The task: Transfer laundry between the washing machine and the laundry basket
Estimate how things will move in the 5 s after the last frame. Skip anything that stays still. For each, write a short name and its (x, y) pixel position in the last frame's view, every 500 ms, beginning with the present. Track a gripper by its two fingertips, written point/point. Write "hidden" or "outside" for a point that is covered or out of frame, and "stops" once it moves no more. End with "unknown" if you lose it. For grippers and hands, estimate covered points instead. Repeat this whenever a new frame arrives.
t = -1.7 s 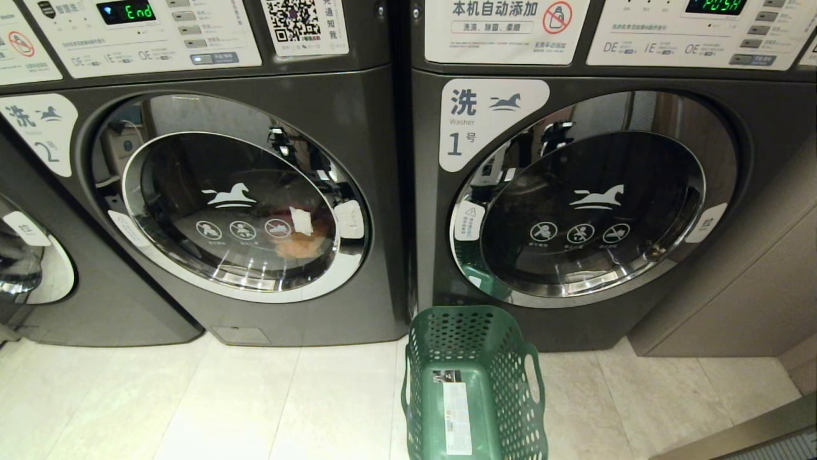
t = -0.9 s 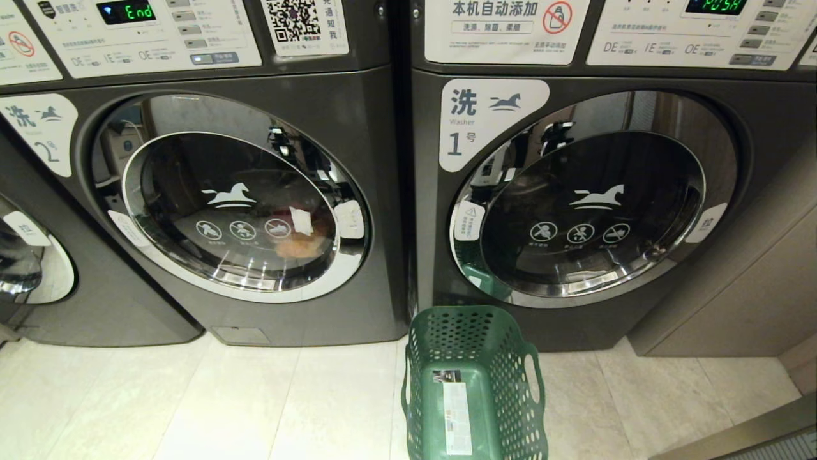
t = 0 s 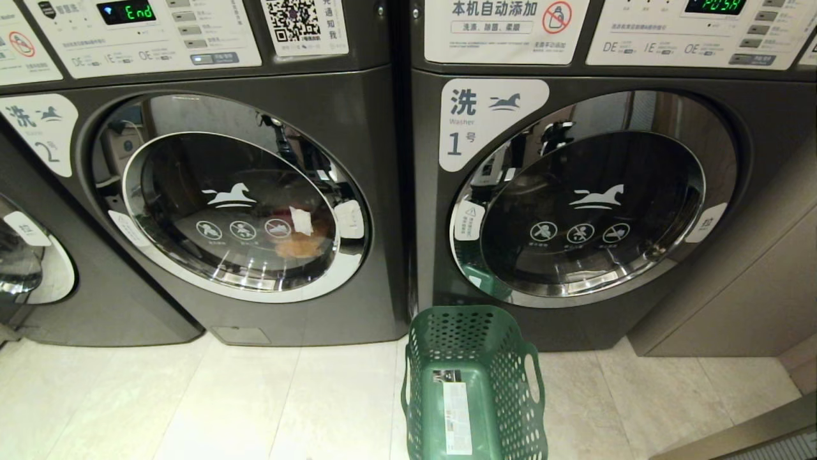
robot's left gripper: outside (237, 258)/(239, 258) (260, 257)/(279, 257) (280, 252)/(299, 269) (292, 237)/(313, 264) (306, 235)/(329, 260) (318, 222)/(346, 241) (319, 222)/(347, 239) (323, 221)/(350, 237) (334, 225)/(360, 241) (339, 218)/(365, 235)

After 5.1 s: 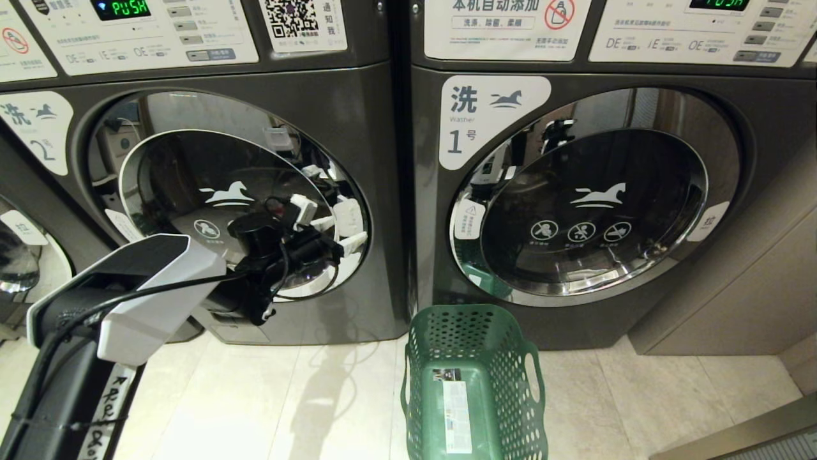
robot's left gripper: (339, 219)/(365, 236) (344, 218)/(367, 237) (349, 221)/(370, 240) (354, 225)/(375, 245) (363, 223)/(381, 247) (369, 221)/(386, 247) (370, 228)/(386, 257) (370, 232)/(385, 260) (369, 240)/(384, 268) (331, 241)/(346, 265) (263, 236)/(282, 255)

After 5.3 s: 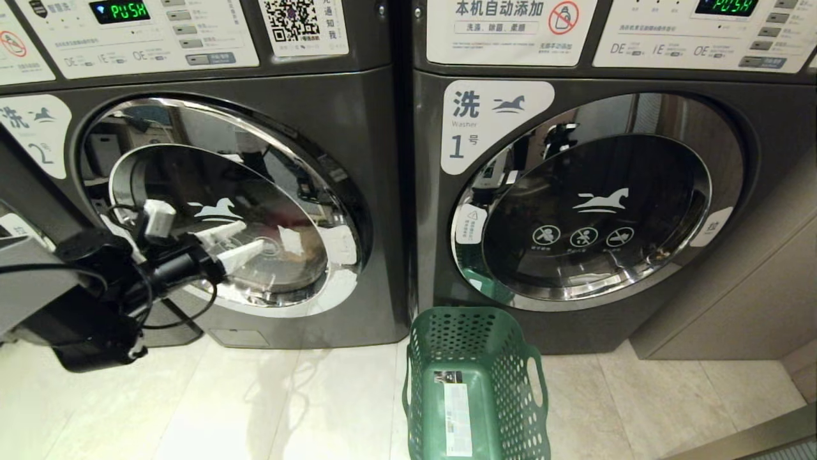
round glass washer door: (218, 207) (200, 234) (139, 280) (82, 315) (50, 327) (44, 328) (43, 328) (25, 326) (0, 319) (0, 298) (2, 287)
robot's left gripper: (239, 228)/(260, 246) (4, 95)/(59, 121) outside outside outside outside outside outside outside outside (36, 411)/(39, 411)

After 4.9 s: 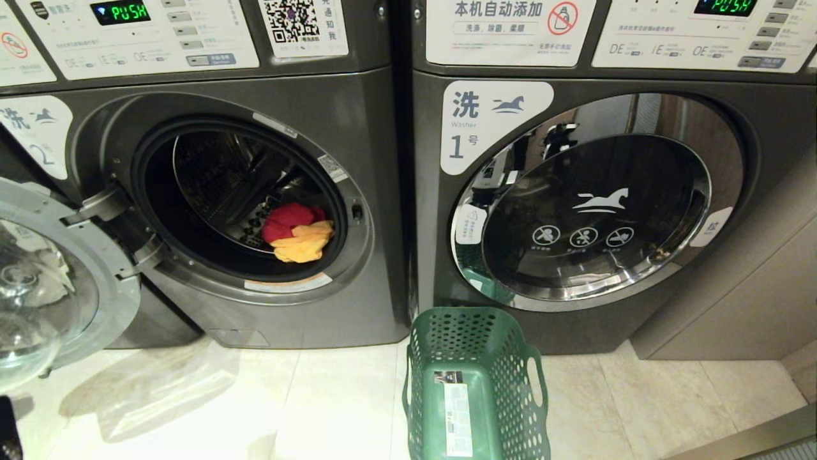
robot's left gripper: (22, 398)/(26, 397) outside outside outside outside outside stops

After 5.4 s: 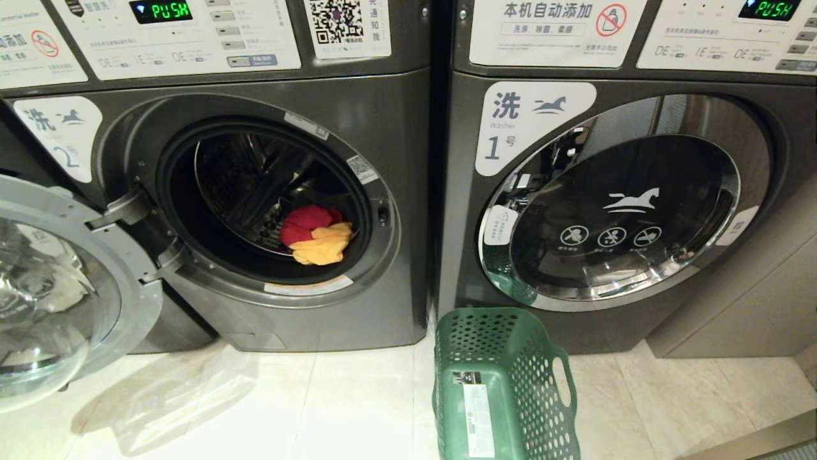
round glass washer door: (19, 289) (56, 290) (89, 293) (121, 297) (148, 298) (146, 316) (134, 339) (130, 345) stops

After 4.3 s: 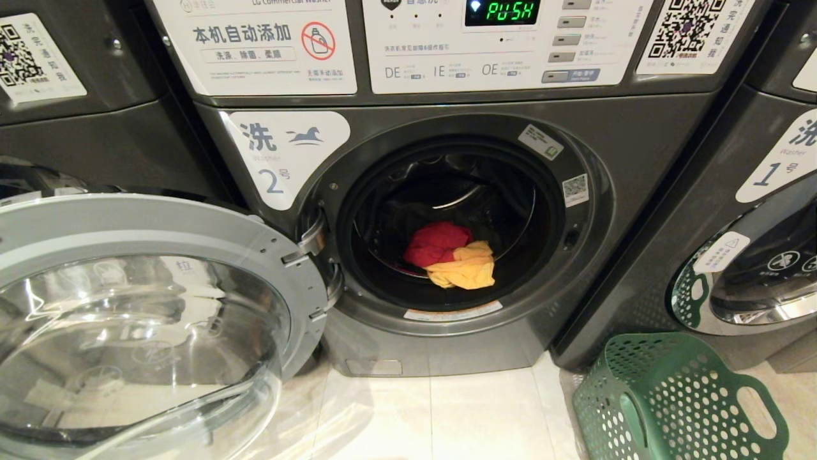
round glass washer door: (130, 345) (130, 345) (130, 345) (130, 345) (130, 345) (130, 345) (130, 345) (129, 345) (116, 337) (103, 330) (87, 322)

